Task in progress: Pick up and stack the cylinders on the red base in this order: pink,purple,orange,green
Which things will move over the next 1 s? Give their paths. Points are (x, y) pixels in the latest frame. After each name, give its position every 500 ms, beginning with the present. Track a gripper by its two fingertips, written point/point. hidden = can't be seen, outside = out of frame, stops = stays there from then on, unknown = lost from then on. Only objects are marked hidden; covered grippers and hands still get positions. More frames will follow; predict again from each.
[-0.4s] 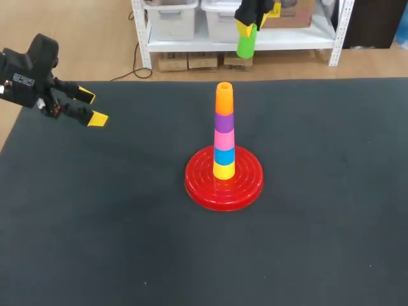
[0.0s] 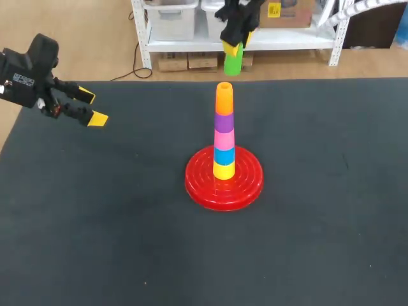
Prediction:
green cylinder: (233, 59) (229, 71) (224, 73)
robot's right gripper: (233, 53)/(241, 46) (226, 66)/(234, 59) (222, 67)/(230, 60)

